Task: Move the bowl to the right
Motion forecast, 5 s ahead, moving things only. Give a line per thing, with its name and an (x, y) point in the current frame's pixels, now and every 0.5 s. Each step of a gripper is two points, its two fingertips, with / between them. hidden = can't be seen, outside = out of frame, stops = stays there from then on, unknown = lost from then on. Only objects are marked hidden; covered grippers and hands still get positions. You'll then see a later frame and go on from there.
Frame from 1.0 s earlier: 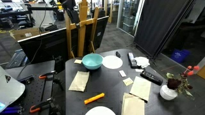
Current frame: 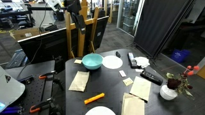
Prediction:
teal bowl: (93, 61) (93, 61) (93, 61) (93, 61) (93, 61) (93, 61) (93, 61) (93, 61) (92, 60) (94, 60) (99, 62)
gripper: (84, 34)/(79, 29) (91, 45)/(84, 39) (95, 54)/(88, 46) (97, 59)/(91, 51) (100, 63)/(93, 56) (101, 66)/(95, 58) (100, 68)/(95, 61) (100, 69)/(96, 64) (98, 67)/(98, 66) (99, 67)/(99, 67) (106, 68)/(106, 67)

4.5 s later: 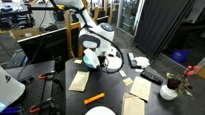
teal bowl: (94, 60) (100, 62) (106, 65) (110, 68) (111, 72) (109, 73) stops
gripper: (99, 67)/(99, 67) (106, 68)/(106, 68) (111, 73)/(111, 72) (113, 78)/(113, 78) (113, 82)/(113, 81) (111, 83)/(111, 83) (111, 85)/(111, 82) (115, 82)/(113, 73) (115, 66)/(111, 57) (109, 53)/(105, 46) (105, 49)/(101, 43)

